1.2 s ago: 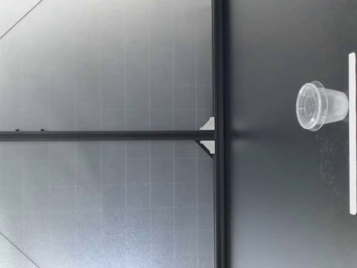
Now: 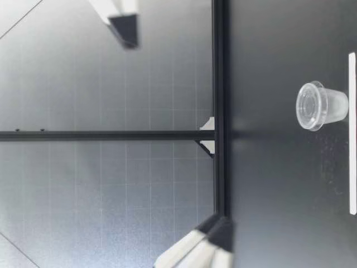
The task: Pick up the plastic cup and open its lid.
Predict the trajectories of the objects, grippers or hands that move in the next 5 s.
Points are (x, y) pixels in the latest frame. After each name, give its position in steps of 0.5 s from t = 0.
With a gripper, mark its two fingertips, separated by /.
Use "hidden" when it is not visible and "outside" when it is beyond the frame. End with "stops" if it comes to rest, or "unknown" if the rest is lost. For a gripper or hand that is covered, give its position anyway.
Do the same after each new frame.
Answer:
translucent plastic cup: (325, 106) (325, 106) (325, 106) (325, 106) (324, 109) (323, 111) (322, 113) (225, 127) (152, 138) (114, 143) (114, 144)
clear plastic lid: (311, 106) (311, 106) (311, 106) (311, 106) (313, 105) (315, 103) (317, 103) (216, 119) (140, 133) (101, 140) (99, 138)
robot's left gripper: (211, 223)/(223, 232) (265, 177)/(292, 184) (292, 146)/(325, 150) (308, 134)/(344, 135) (304, 124)/(339, 124) (308, 115)/(342, 113) (316, 115)/(335, 114) (240, 129)/(250, 129) (136, 142)/(131, 144) (126, 144)/(117, 148) (127, 144)/(118, 149)
robot's right gripper: (115, 37)/(115, 37) (224, 85)/(224, 85) (263, 87)/(263, 87) (279, 84)/(279, 84) (300, 74)/(300, 74) (304, 87)/(304, 87) (302, 87)/(302, 87) (129, 65)/(128, 66) (105, 68)/(70, 79) (121, 92)/(71, 94) (114, 108)/(64, 109)

